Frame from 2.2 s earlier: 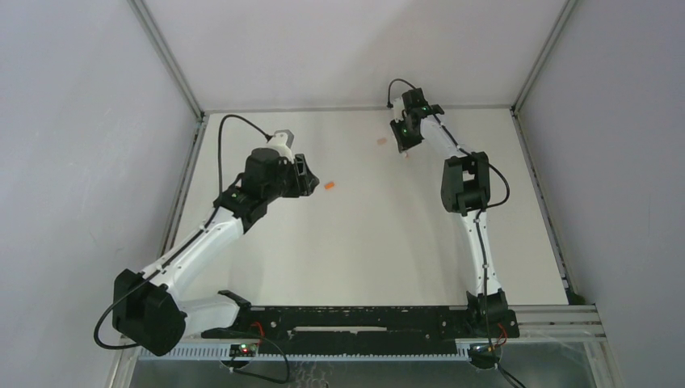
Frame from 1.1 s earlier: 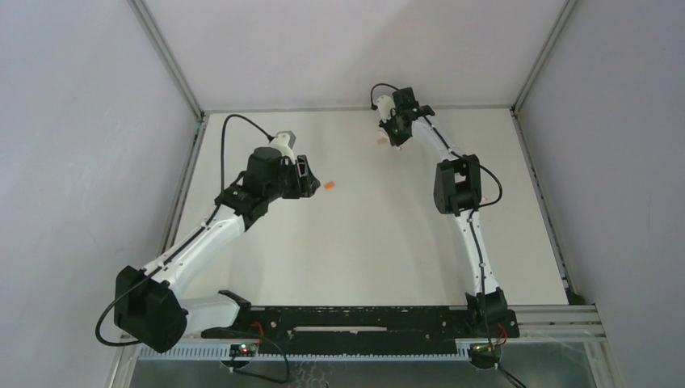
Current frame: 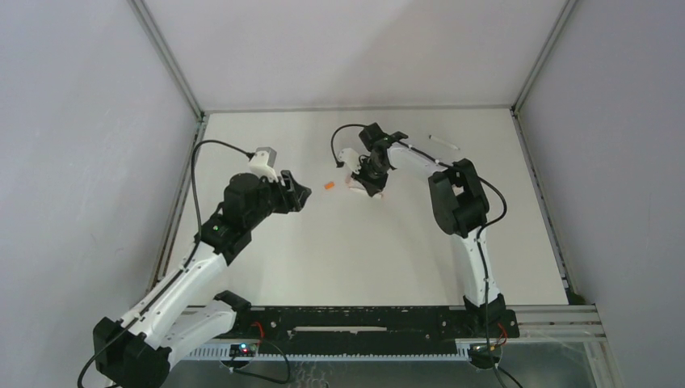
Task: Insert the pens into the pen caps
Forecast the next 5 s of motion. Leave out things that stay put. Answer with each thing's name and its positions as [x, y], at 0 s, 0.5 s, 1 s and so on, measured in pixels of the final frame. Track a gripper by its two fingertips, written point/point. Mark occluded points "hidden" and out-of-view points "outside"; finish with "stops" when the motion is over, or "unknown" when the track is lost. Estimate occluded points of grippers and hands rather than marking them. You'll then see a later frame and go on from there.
white highlighter pen with pink tip: [367, 192] [373, 208] [374, 208] [377, 203] [376, 184] [375, 173] [374, 175] [367, 165] [350, 149] [345, 144] [343, 142]
robot's left gripper: [293, 189]/[309, 189] [290, 191]/[311, 189] [295, 189]/[313, 185] [315, 186]/[326, 181] [346, 166]/[352, 164] [362, 163]/[366, 161] [372, 162]/[372, 162] [366, 151]/[366, 151] [343, 133]/[343, 134] [340, 130]/[341, 130] [339, 130]/[339, 130]
robot's right gripper: [371, 194]/[371, 193] [378, 211]/[378, 210] [377, 212]/[378, 211] [385, 199]/[385, 199] [380, 178]/[380, 178] [376, 179]/[376, 179] [374, 180]/[374, 180] [383, 158]/[385, 151] [393, 168]/[393, 138] [357, 164]/[357, 146] [342, 160]/[342, 154]

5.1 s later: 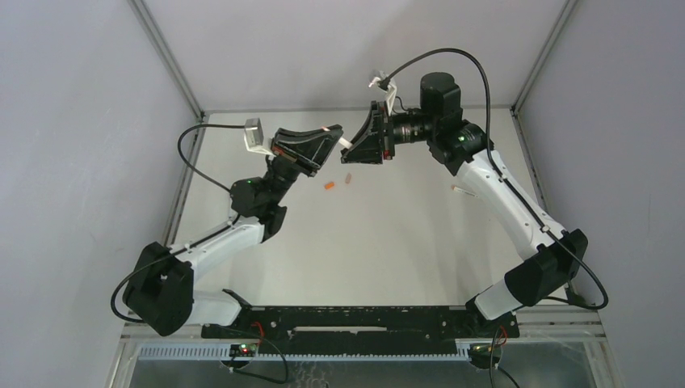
white highlighter pen with pink tip: [342, 141] [368, 141] [393, 149] [415, 174] [425, 168] [426, 167] [426, 167] [424, 168] [422, 168] [415, 173] [402, 181]
pink pen cap: [348, 179] [348, 179] [348, 179] [348, 179] [348, 179] [347, 181] [338, 195] [329, 207] [320, 219] hidden hidden
robot's left gripper: [339, 130]/[339, 131] [331, 131]/[334, 140] [312, 143]/[331, 141] [334, 163]/[347, 160] [343, 176]/[350, 176] [348, 179]/[350, 179] [335, 203]/[336, 203] [316, 224]/[320, 225] stops
robot's right gripper: [341, 160]/[341, 154] [347, 159]/[347, 157] [396, 159]/[396, 158] [417, 182]/[418, 182] [423, 179]/[424, 179] [423, 178]/[424, 178] [423, 179]/[424, 178] [420, 180]/[420, 179] stops

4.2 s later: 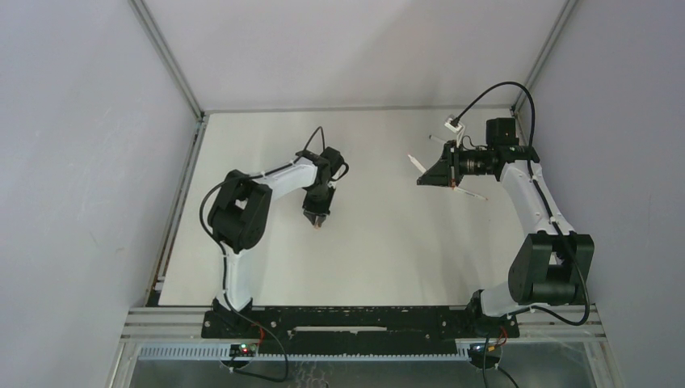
white highlighter pen with pink tip: [422, 168] [409, 177] [396, 185] [384, 194] [373, 185] [363, 175] [356, 171] [352, 173] stops
pink pen cap: [317, 223] hidden hidden hidden hidden hidden [329, 149] stops
robot's left gripper: [315, 225]/[320, 226] [319, 226]/[319, 226] [322, 219]/[322, 219] [331, 200]/[331, 200] [326, 157]/[326, 157] [327, 147]/[327, 147] [328, 148]/[328, 148] [329, 148]/[329, 148] [330, 149]/[330, 149] [332, 151]/[332, 151] [335, 157]/[335, 157]
robot's right gripper: [419, 180]/[419, 180] [419, 180]/[420, 179] [408, 193]/[408, 192] [383, 203]/[383, 201] [367, 182]/[368, 180] [356, 188]/[357, 186] [349, 186]/[350, 184] stops

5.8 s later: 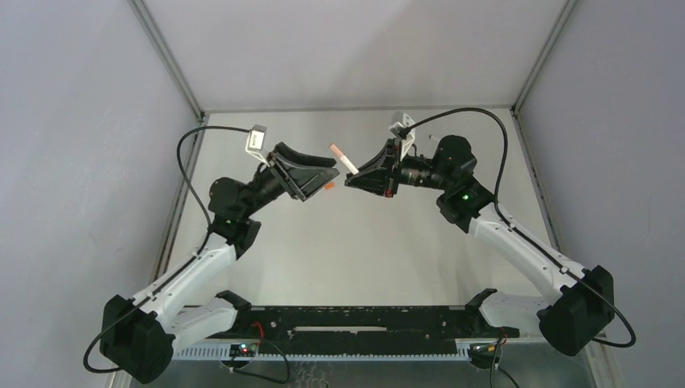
white highlighter pen with pink tip: [350, 166] [357, 175] [358, 175] [359, 173] [359, 173] [359, 173] [351, 157] [345, 138] [347, 124] [340, 135] [346, 141]
pink pen cap: [336, 150] [342, 161] [343, 160] [345, 159] [346, 158] [346, 158] [339, 142] [332, 123] [334, 108] [333, 114] [342, 120]
robot's left gripper: [334, 161]/[336, 171] [318, 137]/[320, 155] [338, 140]/[337, 151] [344, 143]/[344, 152] [348, 145]/[348, 150] [350, 146]/[350, 146] [348, 135]/[348, 135] [336, 107]/[337, 107] [344, 96]/[344, 96] [343, 99]/[343, 99] [350, 129]/[353, 129]
robot's right gripper: [346, 180]/[347, 178] [354, 190]/[354, 188] [354, 189]/[354, 187] [353, 187]/[353, 184] [352, 186]/[352, 184] [352, 187]/[352, 185] [349, 177]/[349, 175] [338, 147]/[339, 144] [340, 132]/[341, 129] [329, 141]/[330, 139] [337, 149]/[338, 147]

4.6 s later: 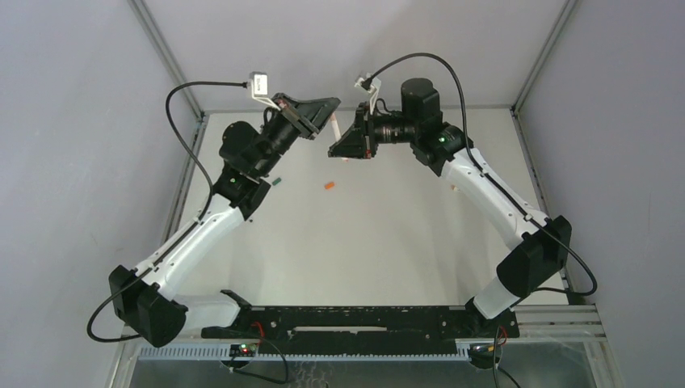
white highlighter pen with pink tip: [338, 137] [348, 143] [358, 148] [366, 153] [365, 154] [365, 154] [320, 176] [282, 208] [268, 212] stops
pink pen cap: [333, 116] [344, 121] [356, 127] [365, 132] [364, 134] [363, 133] [317, 156] [276, 190] hidden hidden hidden
robot's left gripper: [341, 105]/[341, 105] [351, 136]/[356, 135] [347, 165]/[355, 170] [348, 139]/[352, 150] [366, 144]/[367, 151] [368, 149]/[368, 149] [323, 166]/[323, 166] [278, 199]/[278, 199] [266, 204]/[266, 204] [262, 206]/[264, 205] [257, 207]/[262, 204]
robot's right gripper: [330, 148]/[331, 147] [344, 145]/[345, 143] [353, 153]/[353, 151] [354, 170]/[354, 168] [352, 172]/[353, 169] [353, 174]/[353, 168] [366, 191]/[371, 174] [376, 197]/[382, 181] [379, 195]/[386, 180] stops

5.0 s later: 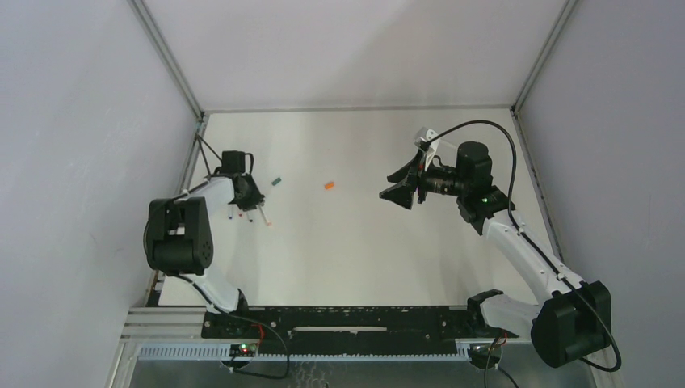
thin white pen with orange tip: hidden hidden [469, 193] [469, 193] [469, 193] [469, 193] [469, 193] [466, 195] [463, 197] [438, 198] [410, 185]
robot's left gripper: [257, 207]/[262, 204] [252, 190]/[257, 188] [232, 173]/[249, 167] [241, 171]/[265, 162] [259, 172]/[277, 166] [271, 176]/[288, 170] [277, 177]/[293, 171] [279, 177]/[296, 171] [286, 179]/[302, 174] [312, 184]/[327, 181] [354, 183]/[365, 178]
robot's right gripper: [380, 194]/[388, 178] [384, 191]/[392, 176] [399, 189]/[409, 176] [429, 183]/[442, 172] [450, 191]/[460, 185] [461, 190]/[471, 184] [464, 193]/[473, 189] [462, 197]/[467, 195] [461, 197]/[461, 197] [437, 200]/[437, 200] [410, 182]/[410, 182]

